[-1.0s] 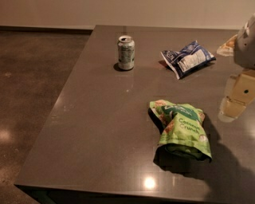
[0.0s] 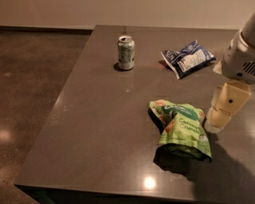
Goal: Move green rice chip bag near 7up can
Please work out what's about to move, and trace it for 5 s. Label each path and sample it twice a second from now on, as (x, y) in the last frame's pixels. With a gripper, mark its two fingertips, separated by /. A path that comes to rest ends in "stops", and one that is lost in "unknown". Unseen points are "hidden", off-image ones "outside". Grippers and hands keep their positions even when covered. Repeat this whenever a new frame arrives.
green rice chip bag: (182, 129) (182, 129) (182, 129) (182, 129) (182, 129) (178, 123) (169, 116) (154, 104) (138, 92) (126, 89) (126, 84)
robot gripper with tan fingers: (212, 130)/(214, 70) (204, 145)/(208, 82) (196, 161)/(198, 94) (192, 165)/(191, 104) (187, 157)/(187, 113) (182, 147)/(182, 116) (173, 133)/(175, 114) (158, 120)/(159, 103) (142, 106)/(144, 92) (130, 100)/(132, 86) (130, 94)/(132, 81)

